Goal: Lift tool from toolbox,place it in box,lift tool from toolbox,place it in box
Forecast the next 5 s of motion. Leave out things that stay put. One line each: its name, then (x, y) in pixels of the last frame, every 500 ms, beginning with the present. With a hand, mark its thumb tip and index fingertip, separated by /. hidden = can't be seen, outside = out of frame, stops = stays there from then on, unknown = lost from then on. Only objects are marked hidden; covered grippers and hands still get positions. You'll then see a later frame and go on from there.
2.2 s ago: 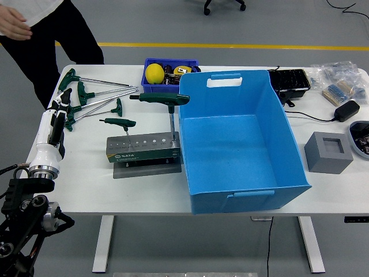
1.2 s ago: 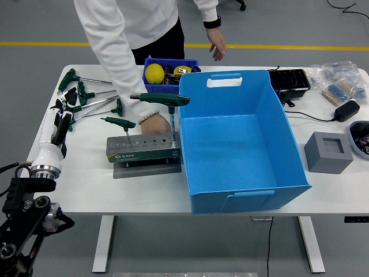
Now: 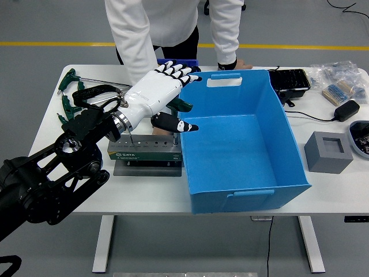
large green T-handle hex key: (168, 115) (168, 115) (167, 116) (167, 117) (166, 116) (164, 114) (163, 113) (167, 111) (177, 104) (193, 71) (221, 71)
small green T-handle hex key: (124, 126) (124, 126) (124, 127) (125, 128) (124, 128) (123, 127) (122, 127) (124, 127) (130, 128) stops
large light blue plastic bin: (238, 143) (238, 143) (238, 143) (238, 143) (238, 143) (238, 143) (238, 143) (239, 143) (243, 142) (250, 142) (251, 142)
white five-fingered robot hand: (198, 128)/(201, 78) (189, 128)/(188, 92) (191, 131)/(182, 100) (192, 131)/(178, 102) (190, 128)/(174, 100) (188, 125)/(170, 99) (187, 120)/(166, 96) (190, 112)/(168, 92) (198, 102)/(178, 82) (213, 70)/(193, 44) (243, 65)/(218, 40)
human hand on the left: (173, 142)/(167, 151) (173, 142)/(167, 151) (173, 142)/(167, 151) (173, 142)/(167, 151) (172, 142)/(166, 151) (170, 142)/(164, 151) (165, 138)/(156, 147) (156, 135)/(145, 142) (148, 138)/(139, 144) (147, 138)/(137, 145) (144, 138)/(135, 145)
human hand on the right: (223, 69)/(246, 70) (223, 69)/(246, 70) (223, 69)/(246, 70) (223, 69)/(246, 70) (223, 69)/(246, 70) (223, 69)/(246, 70) (223, 69)/(246, 70) (223, 69)/(246, 70) (223, 69)/(246, 70) (222, 68)/(245, 70) (225, 65)/(239, 76)

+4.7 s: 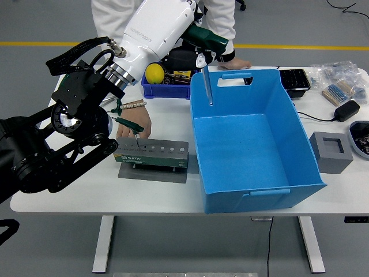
large green T-handle hex key: (199, 51) (232, 88) (240, 134) (221, 149) (232, 141) (239, 137) stops
small green T-handle hex key: (131, 128) (128, 128) (123, 127) stops
grey and green metal tool rack: (151, 159) (148, 158) (144, 158) (144, 158) (144, 158) (144, 158) (144, 158) (144, 158) (144, 158) (141, 158) (141, 159)
large light blue plastic bin: (251, 142) (248, 142) (233, 140) stops
white five-fingered robot hand: (218, 53)/(199, 23) (255, 81)/(229, 58) (269, 131)/(255, 103) (263, 137)/(266, 98) (196, 133)/(190, 105) (154, 135)/(141, 117) (151, 144)/(136, 128) (148, 150)/(133, 131) (148, 151)/(132, 132) (143, 152)/(127, 131) (146, 151)/(129, 129)
human hand on the left: (147, 138)/(137, 145) (142, 137)/(133, 145) (138, 135)/(128, 144) (139, 135)/(128, 143) (140, 135)/(128, 143) (142, 136)/(127, 143) (140, 136)/(127, 143) (140, 137)/(127, 143) (140, 137)/(127, 143) (137, 137)/(125, 143) (126, 123)/(116, 128)
human hand on the right: (222, 68)/(245, 70) (224, 67)/(236, 78) (216, 75)/(229, 78) (209, 72)/(224, 77) (211, 73)/(224, 84) (213, 74)/(224, 88) stops

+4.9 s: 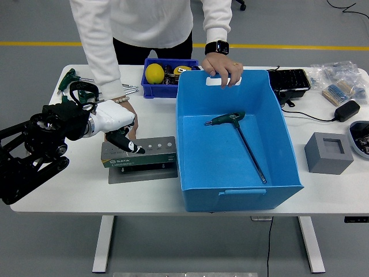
small green T-handle hex key: (121, 129) (127, 126) (134, 112) (148, 96) (198, 93) (234, 122) (221, 162) (216, 171) stops
white five-fingered robot hand: (145, 152)/(128, 130) (153, 146)/(134, 127) (157, 131)/(140, 110) (169, 116)/(154, 93) (222, 116)/(206, 89) (242, 150)/(237, 121) (232, 144)/(236, 104) (158, 114)/(151, 90) (91, 87)/(84, 81) (67, 81)/(78, 78) (68, 85)/(79, 86)
human hand on the left: (134, 139)/(123, 143) (92, 57)/(86, 66) (62, 26)/(56, 32) (38, 2)/(31, 5) outside outside outside outside outside outside outside
human hand on the right: (212, 75)/(223, 88) (210, 76)/(222, 89) (160, 52)/(169, 61) (105, 36)/(108, 42) outside outside outside outside outside outside outside

